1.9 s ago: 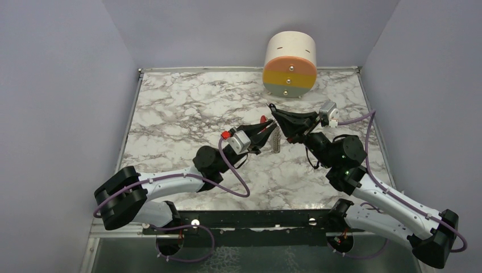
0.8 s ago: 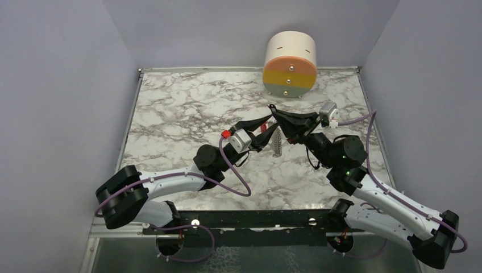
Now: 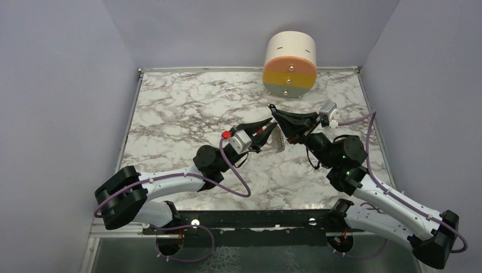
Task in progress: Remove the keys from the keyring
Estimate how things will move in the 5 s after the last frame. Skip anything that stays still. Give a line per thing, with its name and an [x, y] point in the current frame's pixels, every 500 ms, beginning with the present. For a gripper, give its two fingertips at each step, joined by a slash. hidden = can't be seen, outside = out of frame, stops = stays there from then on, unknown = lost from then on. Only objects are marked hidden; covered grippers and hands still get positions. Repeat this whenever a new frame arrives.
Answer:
metal keyring with red handle: [273, 135] [274, 134] [275, 134] [269, 133] [264, 135] [262, 138] [261, 138] [259, 137] [256, 133] stops
small black-headed key: [272, 108] [272, 108] [274, 108] [276, 109] [275, 112] [272, 114] [269, 114] [267, 113] [263, 114] hidden hidden
robot's left gripper: [274, 118]/[277, 122] [279, 123]/[279, 123] [281, 123]/[281, 123] [272, 121]/[272, 121] [271, 122]/[271, 122] [266, 126]/[266, 126] [264, 124]/[264, 124] [263, 123]/[263, 123] [261, 121]/[261, 121] stops
robot's right gripper: [274, 111]/[275, 110] [274, 111]/[275, 110] [275, 111]/[276, 110] [280, 111]/[281, 111] [279, 113]/[280, 112] [276, 117]/[277, 116] [272, 115]/[272, 114] [270, 115]/[270, 114] [263, 119]/[268, 113] [279, 107]/[281, 105] [265, 119]/[268, 114]

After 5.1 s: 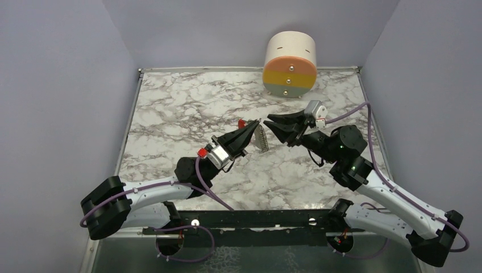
robot's right gripper: [264, 120]/[267, 115] [264, 124]/[268, 118] [264, 125]/[268, 118] [264, 122]/[268, 115] [264, 122]/[269, 114] [276, 125]/[284, 112] [262, 133]/[268, 118] [278, 82]/[287, 69] [284, 104]/[286, 97] [282, 122]/[283, 114] [273, 122]/[273, 114]

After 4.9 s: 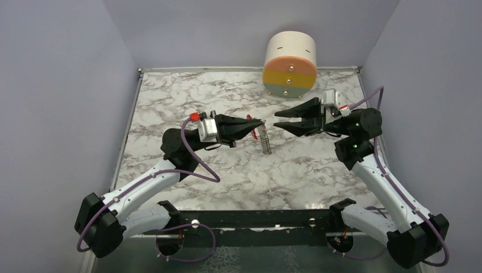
metal keyring with red handle: [260, 133] [262, 133] [260, 133] [256, 132] [261, 127] [264, 124] [261, 123] [258, 126] stops
robot's left gripper: [262, 121]/[262, 121] [264, 121]/[264, 121] [264, 121]/[264, 121] [263, 118]/[263, 118] [266, 112]/[266, 112] [267, 109]/[269, 115] [263, 108]/[264, 112] [264, 109]/[264, 109] [262, 113]/[262, 113] [261, 110]/[262, 113] [259, 108]/[261, 115]
robot's right gripper: [275, 122]/[275, 114] [265, 120]/[265, 116] [264, 119]/[264, 114] [263, 117]/[263, 115] [265, 112]/[265, 110] [265, 112]/[265, 111] [263, 112]/[263, 111] [263, 110]/[263, 108] [263, 112]/[263, 111] stops

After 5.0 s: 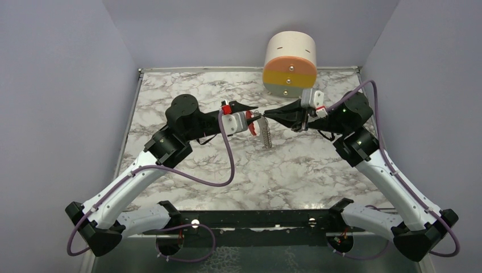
metal keyring with red handle: [260, 127] [260, 127] [263, 118] [264, 113] [266, 115] stops
robot's left gripper: [259, 108]/[261, 115] [262, 107]/[264, 112] [259, 106]/[260, 111] [259, 97]/[260, 102] [264, 96]/[265, 99] [263, 98]/[264, 104] [263, 102]/[263, 106] [264, 98]/[265, 102] [265, 101]/[266, 107] stops
robot's right gripper: [264, 114]/[264, 112] [263, 113]/[264, 112] [267, 103]/[267, 101] [267, 99]/[267, 98] [267, 100]/[267, 99] [266, 101]/[266, 100] stops

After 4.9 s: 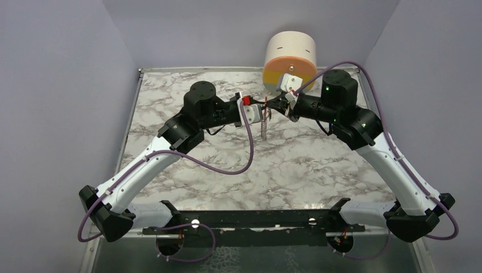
metal keyring with red handle: [265, 118] [262, 119] [261, 121] [259, 122] [249, 123] [242, 120] [238, 121] [236, 133] [242, 134] stops
small black-headed key: [270, 114] [268, 113] hidden hidden hidden hidden [283, 103] hidden hidden hidden hidden
robot's left gripper: [266, 104]/[266, 106] [266, 103]/[266, 103] [264, 107]/[264, 107] [258, 108]/[258, 108] [249, 106]/[249, 106] [243, 102]/[243, 102] [243, 109]/[243, 109] [238, 125]/[238, 125] stops
robot's right gripper: [265, 104]/[266, 103] [265, 104]/[265, 103] [272, 102]/[276, 93] [275, 104]/[281, 97] [274, 102]/[280, 96] [285, 101]/[292, 98] [282, 110]/[290, 108] [277, 110]/[285, 108] [279, 101]/[286, 100] [279, 104]/[285, 103] [285, 117]/[286, 117]

